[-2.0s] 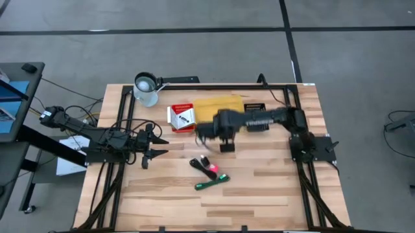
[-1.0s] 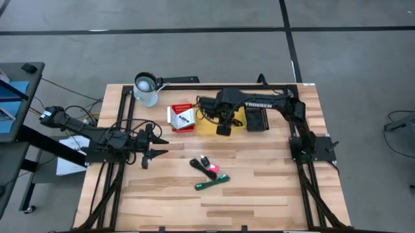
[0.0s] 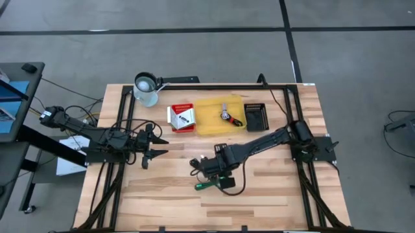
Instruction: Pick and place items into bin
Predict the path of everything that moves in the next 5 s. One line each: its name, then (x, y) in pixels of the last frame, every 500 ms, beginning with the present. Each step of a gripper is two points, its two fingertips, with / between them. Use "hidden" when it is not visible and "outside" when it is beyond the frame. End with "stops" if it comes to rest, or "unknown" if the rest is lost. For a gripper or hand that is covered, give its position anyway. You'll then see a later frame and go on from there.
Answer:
green coiled cable: (212, 183) (212, 183) (212, 183) (212, 183) (212, 183) (212, 183) (212, 183) (213, 185) (215, 181) (213, 163) (211, 145)
robot's right gripper: (222, 170)/(221, 165) (221, 177)/(220, 173) (220, 180)/(220, 176) (220, 178)/(219, 174) (222, 182)/(222, 172) (225, 183)/(224, 173) (226, 183)/(226, 173) (227, 183)/(226, 181) (232, 194)/(232, 193) (230, 185)/(230, 184) (229, 153)/(229, 152)

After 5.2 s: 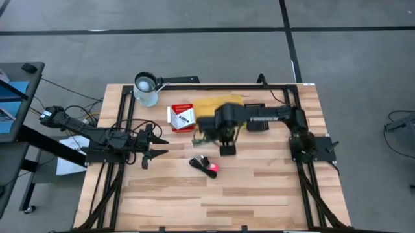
green coiled cable: (210, 138) (220, 121) (229, 109) (230, 112) stops
robot's left gripper: (169, 143)/(169, 151) (169, 143)/(169, 151) (169, 143)/(169, 151) (169, 142)/(169, 150) (171, 139)/(170, 147) (179, 151)/(178, 159) (189, 159)/(188, 166) (194, 161)/(192, 168) stops
robot's right gripper: (226, 140)/(226, 140) (229, 109)/(230, 109) (227, 108)/(228, 105) (225, 131)/(226, 127) (215, 147)/(215, 142) (220, 160)/(220, 155) (228, 168)/(229, 163) (235, 174)/(236, 169) stops

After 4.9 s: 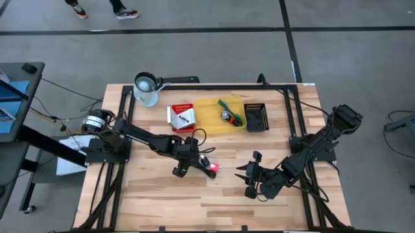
black coiled cable: (202, 168) (202, 170) (203, 169) (212, 142) (212, 113) (212, 111) (208, 115) stops
robot's left gripper: (195, 158)/(192, 165) (193, 161)/(191, 166) (189, 168)/(189, 169) (201, 138)/(201, 139) (200, 106)/(199, 108) (199, 105)/(198, 107) (197, 98)/(195, 103) (195, 109)/(194, 114) (194, 127)/(193, 133) (200, 130)/(200, 136) (187, 143)/(188, 149)
robot's right gripper: (235, 174)/(236, 169) (235, 174)/(236, 169) (235, 174)/(236, 169) (235, 174)/(236, 169) (236, 174)/(237, 168) (236, 173)/(237, 168) (236, 173)/(237, 168) (230, 173)/(232, 167) (222, 176)/(225, 164) (221, 179)/(224, 164) (218, 175)/(223, 161)

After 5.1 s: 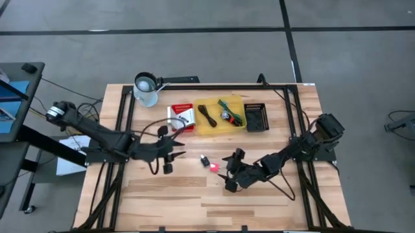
robot's left gripper: (186, 145)/(186, 151) (182, 151)/(183, 157) (181, 152)/(182, 158) (181, 153)/(182, 159) (182, 154)/(182, 160) (181, 154)/(182, 160) (181, 157)/(181, 163) stops
robot's right gripper: (218, 174)/(222, 160) (215, 173)/(219, 159) (213, 173)/(216, 160) (212, 172)/(216, 158) (212, 172)/(216, 159) (213, 171)/(215, 162) (212, 170)/(214, 165) (211, 172)/(212, 165) (210, 175)/(212, 167) stops

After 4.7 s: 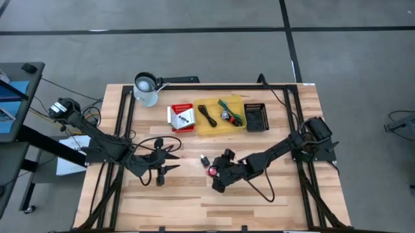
pink charger plug: (211, 172) (211, 172) (211, 173) (211, 172) (210, 170) (209, 168) (209, 168) (215, 166) (223, 162) hidden hidden
robot's right gripper: (209, 175)/(213, 163) (209, 176)/(214, 165) (208, 177)/(212, 166) (208, 176)/(212, 165) (210, 174)/(214, 163) (210, 173)/(213, 165) (211, 173)/(213, 167) (212, 175)/(214, 170) (223, 167)/(225, 162) (245, 137)/(249, 132) (257, 116)/(261, 112)

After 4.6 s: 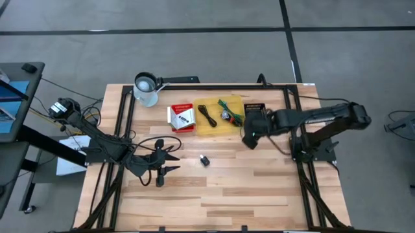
robot's left gripper: (180, 160)/(181, 166) (181, 160)/(181, 166) (181, 160)/(181, 166) (181, 160)/(181, 166) (180, 160)/(181, 166) (180, 160)/(180, 166) (180, 159)/(181, 165) (186, 163)/(186, 169) (186, 172)/(185, 178) (186, 173)/(185, 179) (188, 167)/(186, 174)
robot's right gripper: (249, 131)/(253, 127) (258, 114)/(263, 110) (258, 116)/(262, 112) (257, 118)/(262, 113) (259, 119)/(264, 113) (257, 128)/(260, 123) (243, 152)/(245, 145) (231, 169)/(234, 162) (224, 175)/(229, 166) stops

